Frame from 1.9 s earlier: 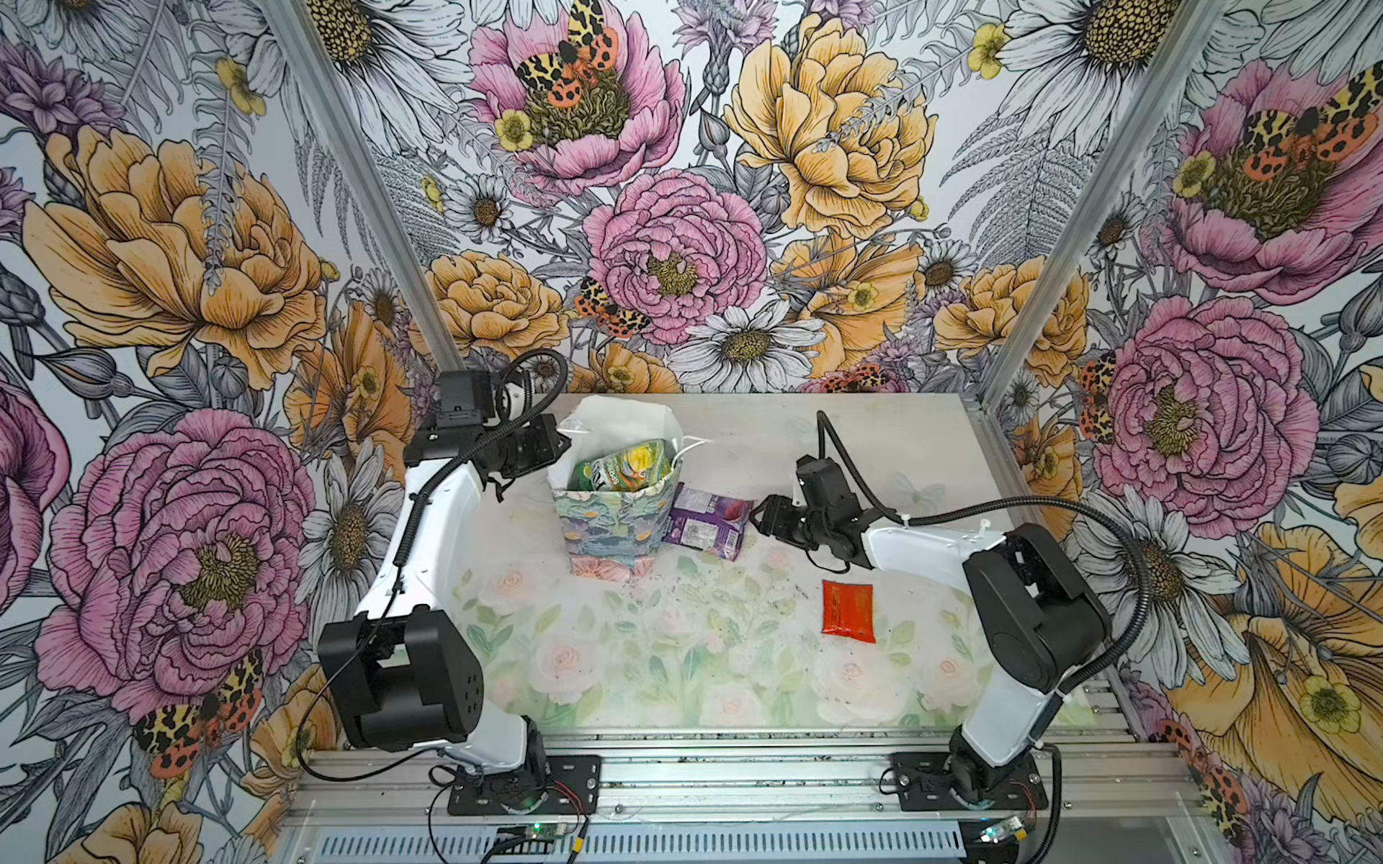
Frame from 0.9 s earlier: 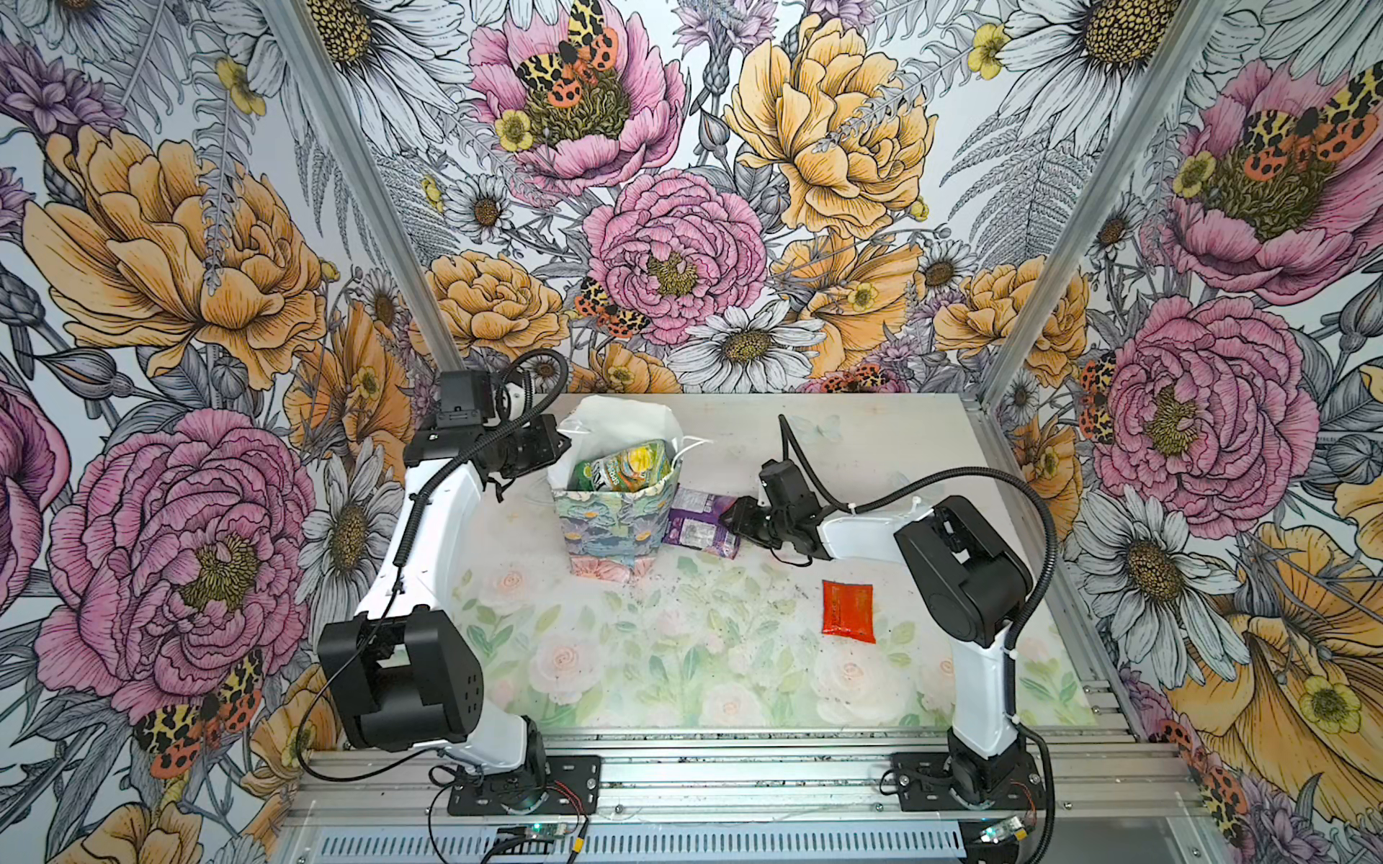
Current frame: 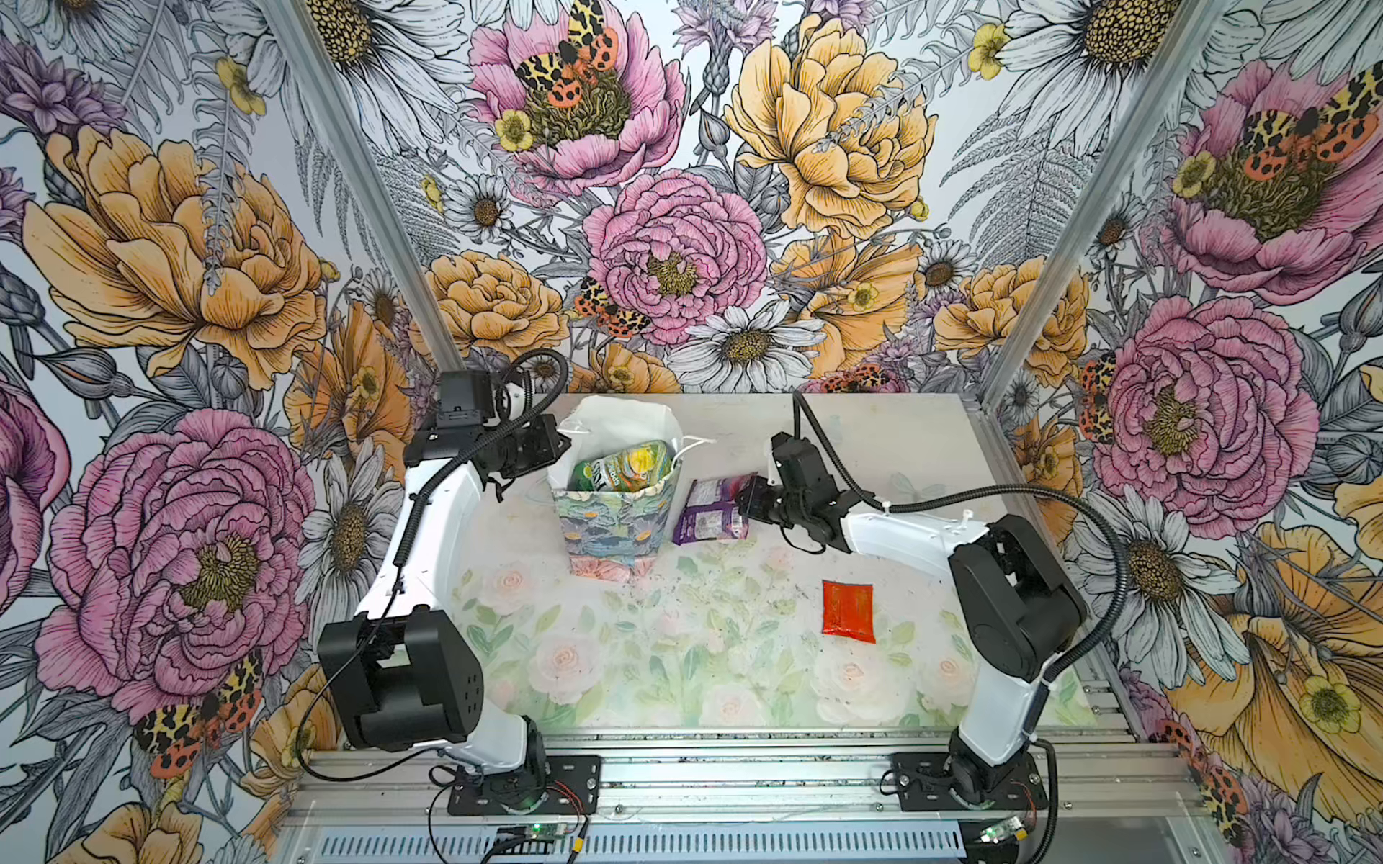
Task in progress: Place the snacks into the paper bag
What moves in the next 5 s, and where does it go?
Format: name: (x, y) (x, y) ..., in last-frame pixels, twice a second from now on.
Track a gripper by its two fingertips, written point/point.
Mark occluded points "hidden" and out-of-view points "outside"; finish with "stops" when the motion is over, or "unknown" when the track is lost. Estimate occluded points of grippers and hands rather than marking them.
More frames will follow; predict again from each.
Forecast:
purple snack packet: (715, 508) (740, 488) (749, 435) (741, 375) (705, 348) (654, 384) (634, 429) (626, 443) (621, 447) (627, 447) (633, 447)
robot's right gripper: (738, 497)/(739, 497) (755, 481)/(756, 481) (761, 426)/(762, 426) (764, 363)/(765, 363) (732, 326)/(733, 326) (664, 363)/(665, 363) (648, 399)/(649, 398) (630, 422)/(631, 422) (619, 427)/(620, 427) (627, 384)/(666, 374) (651, 386)/(675, 379)

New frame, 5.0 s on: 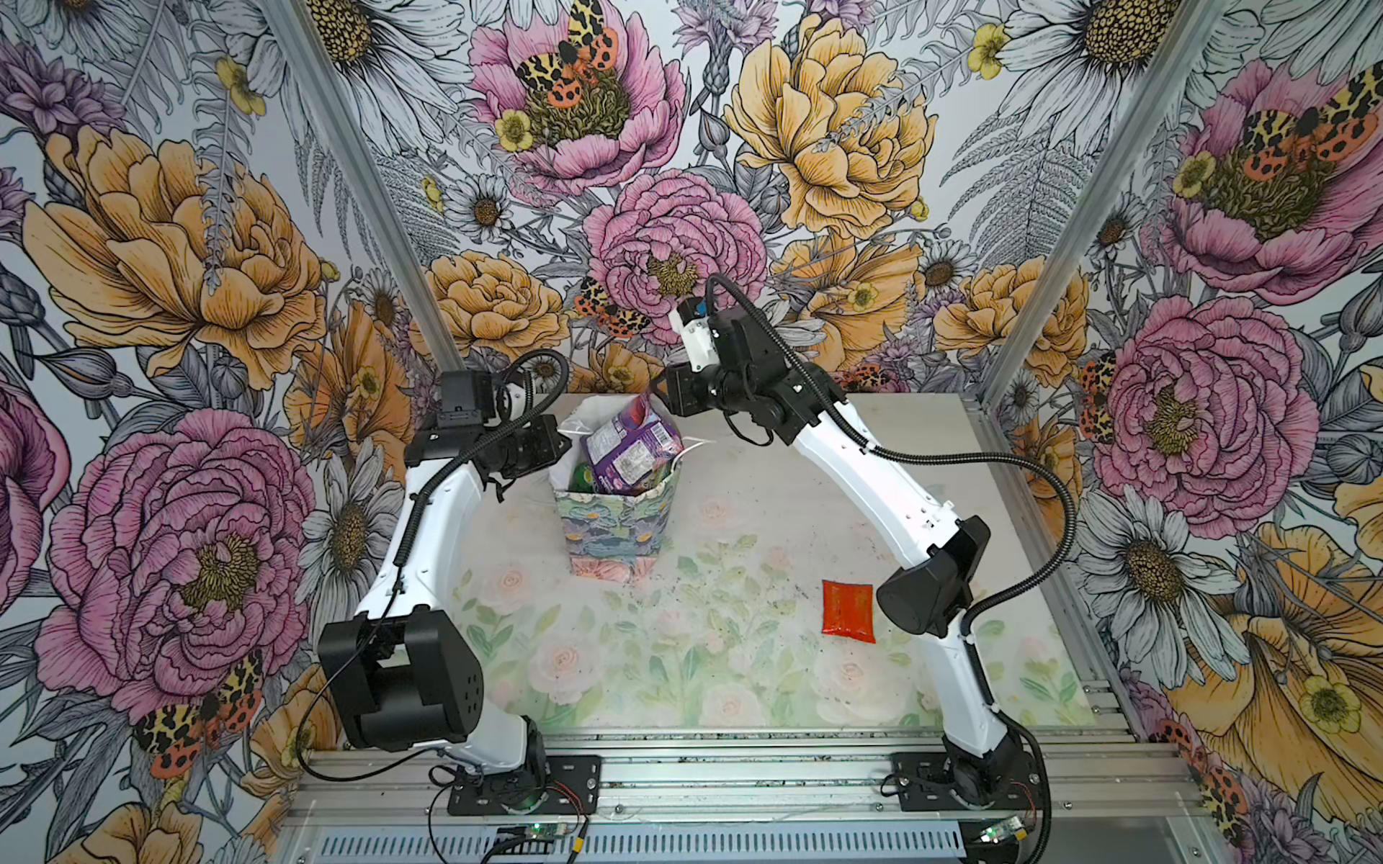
purple snack packet: (633, 447) (629, 449) (617, 460) stops
red snack packet: (847, 611) (847, 611) (847, 611) (847, 611) (847, 611) (847, 611) (847, 611) (847, 611) (847, 611) (842, 602) (827, 564)
robot's right gripper: (651, 386)/(675, 379) (640, 415)/(656, 410) (623, 440)/(624, 439) (618, 449)/(626, 446) (605, 407)/(645, 390) (679, 397)/(730, 379) (780, 505)/(835, 502) (834, 602)/(882, 612) (847, 613)/(879, 622) (849, 609)/(862, 613) (847, 604)/(850, 605)

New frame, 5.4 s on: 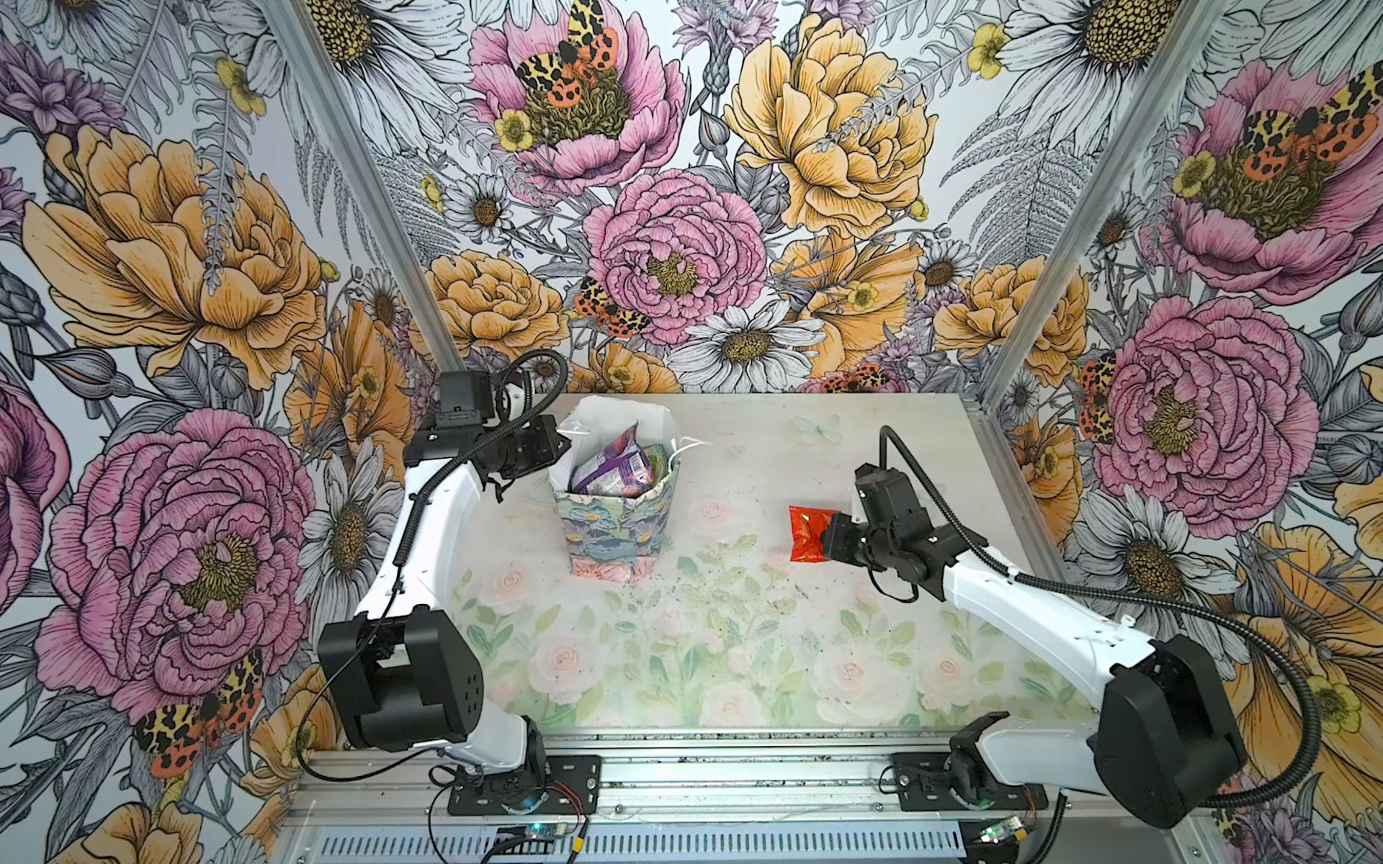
red snack packet: (815, 534) (746, 438) (671, 397) (621, 429) (616, 448) stops
robot's left gripper: (567, 444)/(569, 444) (567, 444)/(569, 444) (567, 444)/(568, 444) (566, 444)/(567, 444) (566, 444)/(567, 443) (564, 445)/(569, 443) (549, 451)/(580, 438) (544, 453)/(588, 434) (553, 458)/(601, 444) (554, 480)/(605, 467) (549, 474)/(603, 466)
robot's right gripper: (822, 538)/(825, 539) (761, 425)/(764, 425) (675, 369)/(678, 368) (634, 429)/(637, 428) (620, 450)/(635, 442) (608, 405)/(655, 383) (651, 350)/(708, 329) (687, 369)/(742, 351) (718, 358)/(776, 343) stops

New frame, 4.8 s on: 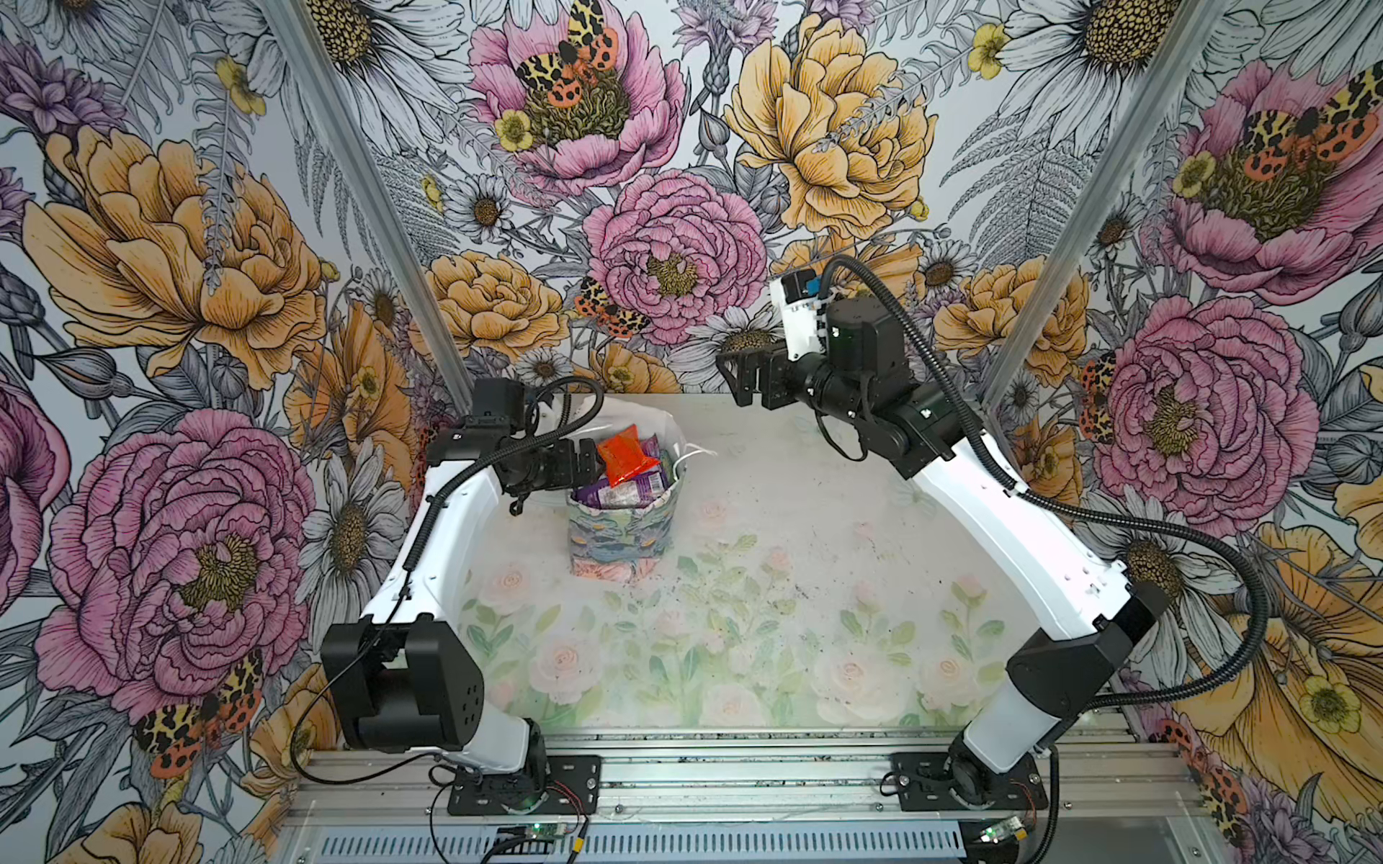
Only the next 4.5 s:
robot's left gripper: (551, 476)/(604, 468) (551, 474)/(604, 466) (559, 482)/(612, 478) (536, 442)/(596, 445) (461, 451)/(521, 433) (452, 469)/(497, 438) (455, 499)/(499, 470) (490, 510)/(543, 494) (510, 515)/(562, 506) (516, 503)/(570, 497)
robot's right gripper: (720, 359)/(777, 345) (717, 367)/(772, 356) (710, 382)/(759, 376) (696, 422)/(739, 422) (652, 458)/(689, 461) (642, 441)/(679, 444) (746, 383)/(796, 381) (885, 491)/(948, 493) (909, 518)/(968, 527) (901, 504)/(958, 510)

